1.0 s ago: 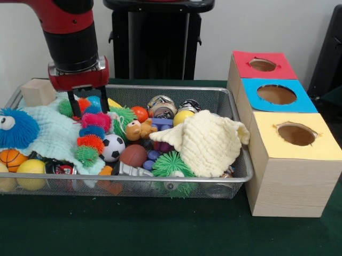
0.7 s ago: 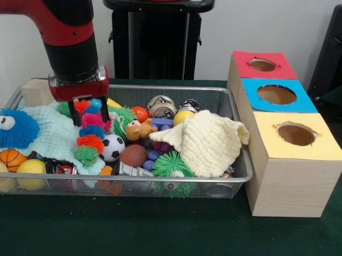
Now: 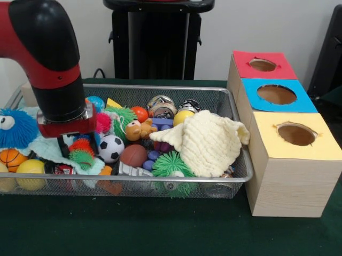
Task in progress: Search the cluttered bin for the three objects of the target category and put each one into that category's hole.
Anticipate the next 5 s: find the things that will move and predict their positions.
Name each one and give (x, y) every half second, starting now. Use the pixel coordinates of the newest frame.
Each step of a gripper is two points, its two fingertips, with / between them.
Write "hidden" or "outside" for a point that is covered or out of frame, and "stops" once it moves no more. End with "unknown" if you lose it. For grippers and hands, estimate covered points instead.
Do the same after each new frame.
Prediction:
gripper: (89, 157)/(69, 160) (86, 162)/(66, 165) (86, 164)/(66, 167) (86, 164)/(66, 167) (88, 146)/(67, 150) (90, 114)/(69, 118) (98, 104)/(77, 108) (104, 128)/(85, 132) (109, 136)/(91, 140) (107, 136)/(89, 140) (105, 136)/(87, 140)

